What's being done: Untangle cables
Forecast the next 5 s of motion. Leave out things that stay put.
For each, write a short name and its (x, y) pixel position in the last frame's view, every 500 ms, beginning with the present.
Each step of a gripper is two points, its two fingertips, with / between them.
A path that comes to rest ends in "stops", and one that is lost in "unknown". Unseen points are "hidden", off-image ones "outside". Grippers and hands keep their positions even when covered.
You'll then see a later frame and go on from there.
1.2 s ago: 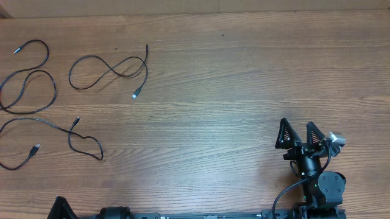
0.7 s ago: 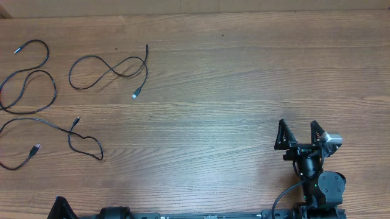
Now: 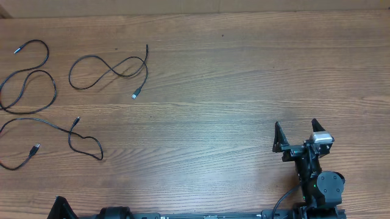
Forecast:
robot's left gripper: outside/(62, 196) outside/(62, 196) outside/(62, 196) outside/(62, 198) outside outside/(85, 216) (62, 203)/(89, 183) (89, 153)/(115, 139) (101, 133)/(131, 128) (110, 128)/(142, 129) (110, 127)/(143, 130)

